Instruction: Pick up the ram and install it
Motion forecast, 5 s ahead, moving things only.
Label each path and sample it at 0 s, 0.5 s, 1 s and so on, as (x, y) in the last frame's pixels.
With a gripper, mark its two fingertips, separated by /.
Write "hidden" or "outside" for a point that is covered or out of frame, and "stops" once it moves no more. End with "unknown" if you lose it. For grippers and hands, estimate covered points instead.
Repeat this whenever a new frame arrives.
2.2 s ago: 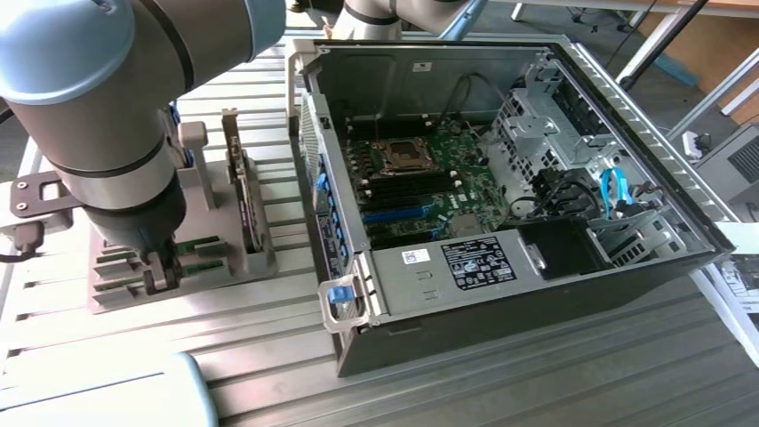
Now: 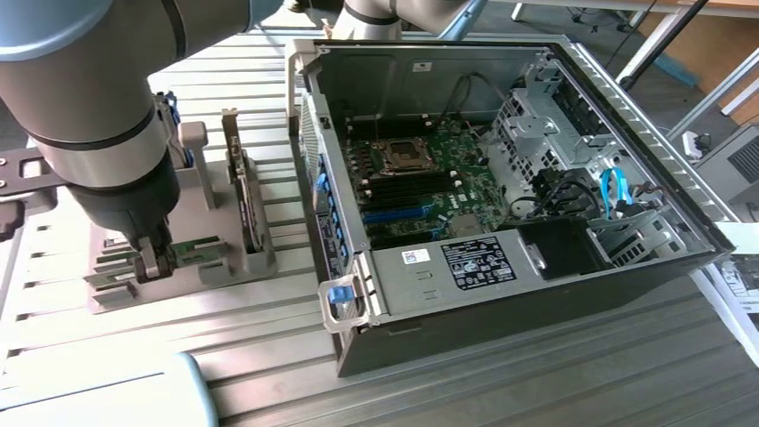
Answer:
green RAM stick: (155, 266) (151, 260) (146, 255) (138, 245) (132, 236) (126, 227) (121, 217) (131, 212) (145, 209) (159, 205) (169, 200)
black two-finger gripper: (155, 272)/(153, 262) (151, 265)/(149, 256) (146, 258)/(144, 249) (139, 247)/(138, 238) (133, 237)/(132, 229) (127, 227)/(126, 219) (123, 217)/(122, 208) (136, 212)/(135, 204) (153, 209)/(151, 200) (170, 205)/(168, 197) (183, 199)/(182, 191)

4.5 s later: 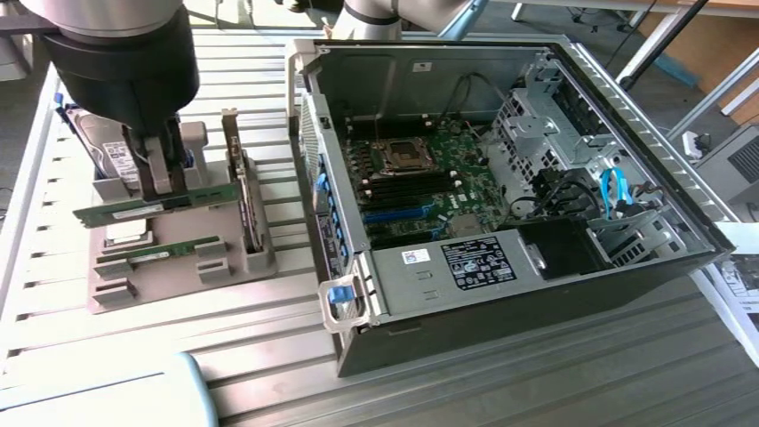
green RAM stick: (159, 205) (169, 200) (179, 194) (191, 190) (206, 189) (224, 187) (242, 184) (255, 178) (268, 175) (282, 173) (297, 171)
black two-finger gripper: (170, 205)/(168, 197) (183, 199)/(182, 191) (197, 193)/(196, 185) (212, 189)/(211, 181) (228, 188)/(227, 180) (248, 186)/(247, 177) (267, 183)/(266, 174) (280, 177)/(278, 168) (293, 173)/(292, 165) (307, 172)/(306, 164) (321, 170)/(319, 162)

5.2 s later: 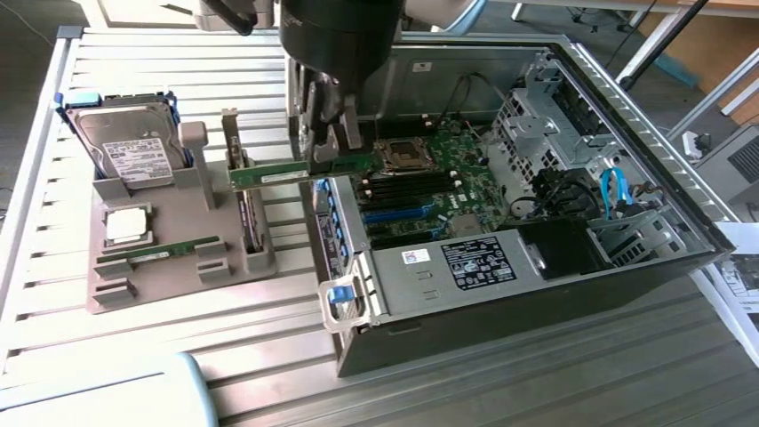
green RAM stick: (302, 171) (316, 168) (330, 166) (344, 163) (358, 161) (373, 157) (388, 152) (404, 148) (414, 145) (430, 143) (442, 140)
black two-finger gripper: (326, 170)/(325, 161) (339, 167)/(338, 159) (353, 165)/(351, 157) (366, 162)/(364, 155) (379, 159)/(377, 152) (394, 155)/(392, 148) (408, 150)/(407, 144) (423, 146)/(422, 140) (433, 144)/(432, 138) (449, 141)/(447, 135) (461, 139)/(460, 133)

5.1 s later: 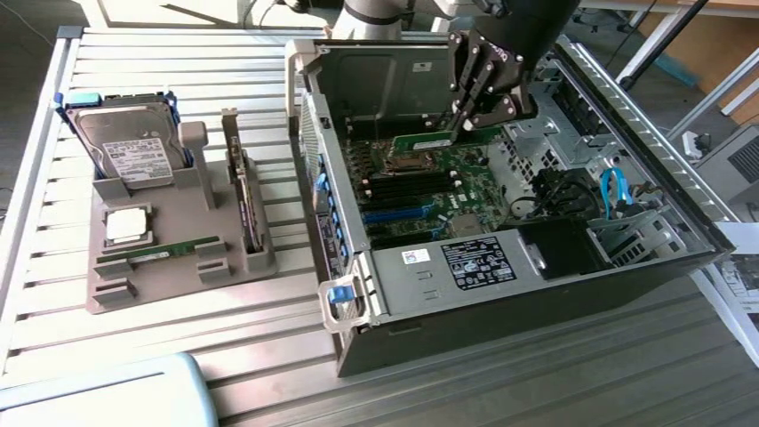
green RAM stick: (445, 140) (457, 139) (470, 138) (483, 138) (488, 137) (489, 137) (488, 140) (483, 142) (478, 144) (472, 146) (463, 149)
black two-finger gripper: (464, 139)/(463, 133) (476, 138)/(474, 132) (488, 137)/(486, 131) (500, 137)/(498, 131) (505, 136)/(503, 130) (506, 136)/(503, 130) (504, 138)/(502, 132) (499, 141)/(497, 135) (493, 143)/(491, 137) (487, 146)/(485, 140) (478, 149)/(476, 143)

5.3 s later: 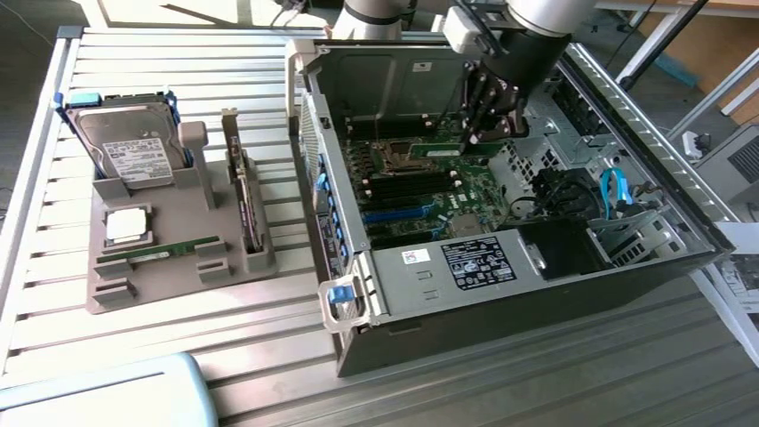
green RAM stick: (457, 151) (448, 155) (442, 159) (438, 164) (429, 170) (424, 175) (421, 178) stops
black two-finger gripper: (471, 151)/(470, 145) (463, 155)/(462, 149) (456, 159)/(455, 154) (451, 164)/(449, 158) (443, 170)/(442, 164) (438, 174)/(437, 168) (435, 177)/(434, 171) stops

